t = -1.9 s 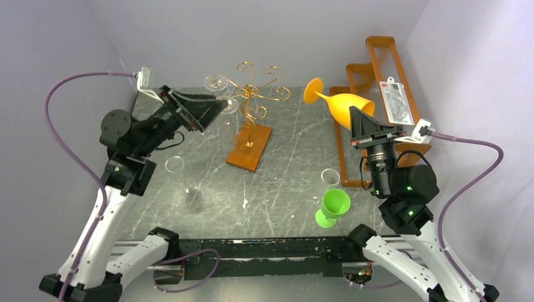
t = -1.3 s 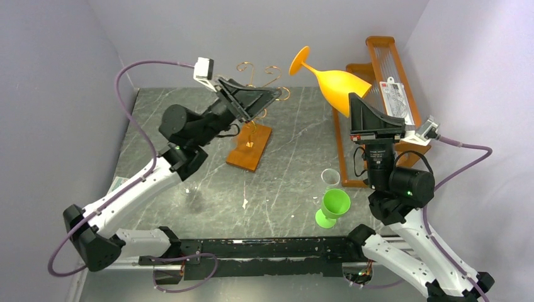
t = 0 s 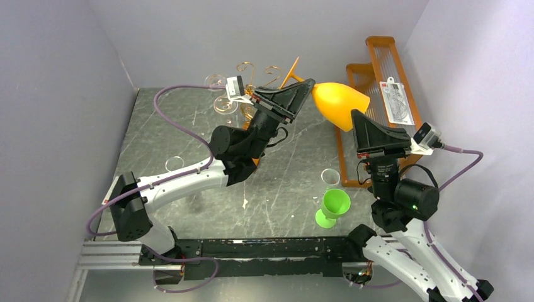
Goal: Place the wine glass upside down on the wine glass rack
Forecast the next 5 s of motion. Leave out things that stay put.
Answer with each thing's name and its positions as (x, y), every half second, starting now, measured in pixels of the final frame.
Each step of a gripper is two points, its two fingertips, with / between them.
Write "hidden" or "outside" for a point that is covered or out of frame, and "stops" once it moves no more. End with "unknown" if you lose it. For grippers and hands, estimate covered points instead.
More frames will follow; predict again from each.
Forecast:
orange plastic wine glass: (332, 99) (331, 99) (321, 111) (283, 136) (273, 153) (268, 160) (267, 159) (275, 149) (294, 133) (308, 104) (294, 72)
robot's left gripper: (315, 82)/(315, 82) (314, 81)/(314, 81) (313, 92)/(313, 92) (281, 119)/(281, 120) (276, 141)/(277, 141) (274, 151)/(274, 152) (272, 151)/(273, 152) (263, 143)/(279, 164) (242, 140)/(263, 162) (223, 128)/(249, 143) (203, 127)/(230, 134)
robot's right gripper: (352, 108)/(352, 108) (350, 108)/(350, 108) (341, 115)/(341, 111) (333, 121)/(343, 124) (287, 145)/(299, 134) (279, 150)/(285, 140) (274, 138)/(277, 139) (272, 138)/(273, 138) (290, 119)/(290, 119) (311, 87)/(311, 88) (294, 54)/(294, 54)

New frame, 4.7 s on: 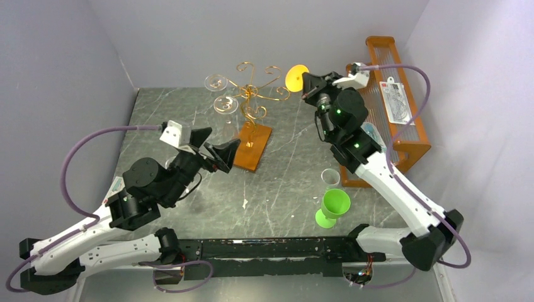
orange plastic wine glass: (307, 90) (287, 62) (264, 66) (265, 73) (272, 78) (281, 81) (283, 78) (280, 77) (275, 81) (270, 85) (270, 85)
robot's left gripper: (212, 127)/(238, 138) (202, 125)/(229, 132) (201, 127)/(228, 133) (200, 128)/(227, 133) (200, 130)/(227, 134) (198, 131)/(225, 135) (198, 132)/(225, 136) (197, 132)/(225, 136) (196, 132)/(224, 135) (183, 123)/(214, 130) (194, 123)/(223, 133)
robot's right gripper: (305, 73)/(306, 73) (283, 44)/(284, 44) (254, 54)/(254, 54) (258, 62)/(258, 62) (265, 63)/(265, 64) (273, 67)/(273, 67) (281, 61)/(282, 61) (278, 61)/(278, 61) (274, 55)/(281, 60) (294, 63)/(304, 69) (325, 118)/(336, 123)

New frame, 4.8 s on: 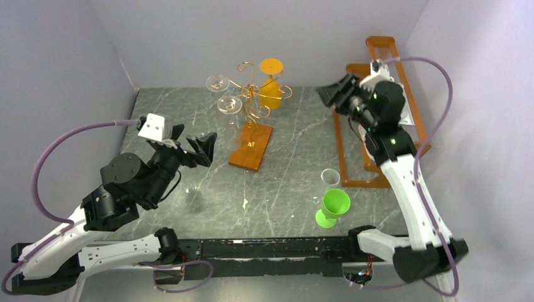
clear wine glass: (326, 187) (326, 187) (326, 187) (326, 187) (326, 187) (326, 187) (321, 182) (309, 168) (293, 157) (271, 154) (260, 162)
robot's left gripper: (185, 124)/(216, 132) (216, 123)/(244, 135) (233, 124)/(259, 136) (228, 125)/(254, 136) (218, 127)/(245, 135) (218, 128)/(246, 135) (220, 130)/(248, 137) (222, 134)/(248, 138) (225, 164)/(241, 155) (249, 177)/(256, 164) (245, 170)/(241, 155)
robot's right gripper: (317, 88)/(328, 93) (331, 146)/(340, 151) (327, 159)/(336, 164) (307, 172)/(315, 175) (305, 166)/(316, 169) (318, 170)/(331, 174) (313, 173)/(317, 173) (305, 164)/(306, 164) (291, 152)/(292, 152) (286, 155)/(286, 155) (275, 162)/(275, 162)

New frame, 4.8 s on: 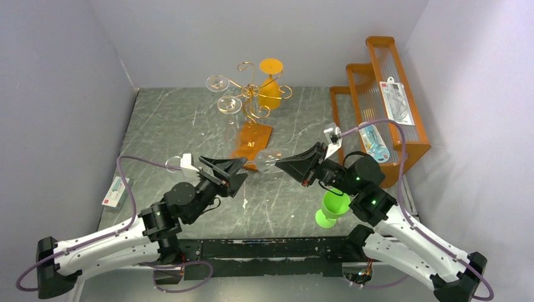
clear wine glass: (260, 161) (258, 163) (257, 163) (258, 162) (258, 161) (259, 161) (261, 164) (259, 168) (253, 173) (258, 178) (263, 182)
robot's left gripper: (246, 172)/(246, 158) (247, 169)/(242, 155) (245, 164)/(240, 152) (242, 162)/(234, 145) (242, 157)/(235, 145) (242, 155)/(239, 149) (243, 152)/(243, 152) (238, 151)/(238, 151) (245, 152)/(245, 152) (262, 165)/(262, 165) (267, 170)/(267, 170)
robot's right gripper: (277, 161)/(277, 161) (273, 165)/(273, 164) (272, 167)/(272, 166) (274, 167)/(274, 167) (271, 167)/(271, 166) (274, 170)/(275, 170) (274, 173)/(274, 173) (278, 183)/(285, 167) (265, 175)/(273, 159) (256, 183)/(258, 170) (258, 187)/(258, 173)

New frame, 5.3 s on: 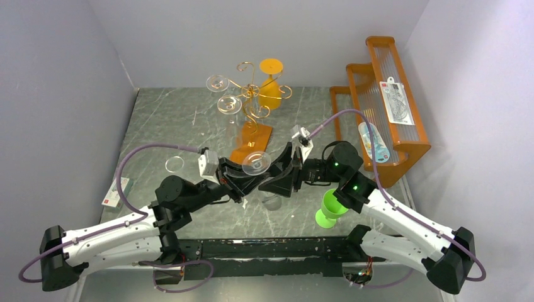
clear wine glass: (264, 184) (265, 185) (265, 186) (267, 179) (275, 162) (292, 139) (302, 115) (292, 103) (283, 102) (280, 102) (275, 106)
robot's left gripper: (269, 171)/(269, 172) (270, 171)/(270, 171) (269, 168)/(272, 177) (265, 162)/(272, 182) (248, 152)/(259, 169) (208, 136)/(233, 147) (196, 139)/(222, 148) (191, 138)/(218, 146) stops
robot's right gripper: (259, 186)/(259, 174) (260, 180)/(260, 179) (260, 181)/(260, 180) (262, 175)/(262, 174) (272, 152)/(273, 152) (293, 131)/(293, 130) (301, 108)/(302, 108) (290, 95)/(291, 95) (279, 97)/(280, 96) (277, 98)/(277, 97) (271, 101)/(272, 100)

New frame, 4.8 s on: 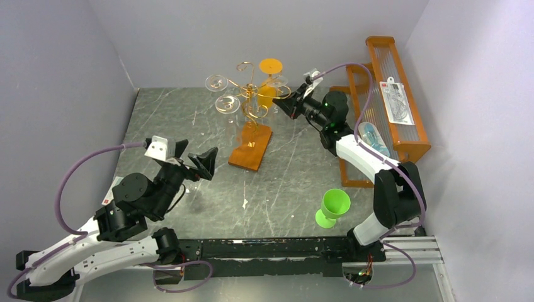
clear wine glass: (277, 102) (273, 111) (277, 113) (283, 109) (285, 107) stops
robot's left gripper: (189, 139)/(216, 146) (191, 139)/(219, 147) (192, 139)/(219, 147) (191, 139)/(219, 147) (191, 139)/(219, 147) (192, 139)/(219, 147) (192, 139)/(219, 147) (193, 139)/(221, 147) (194, 139)/(221, 146) (213, 140)/(239, 150) (222, 144)/(247, 156)
robot's right gripper: (274, 99)/(275, 98) (272, 107)/(272, 106) (277, 109)/(278, 108) (283, 103)/(283, 102) (281, 101)/(282, 101) (285, 102)/(286, 101) (283, 101)/(284, 101) (280, 107)/(290, 101) (304, 123)/(319, 120) (323, 150)/(340, 154) (320, 191)/(334, 195)

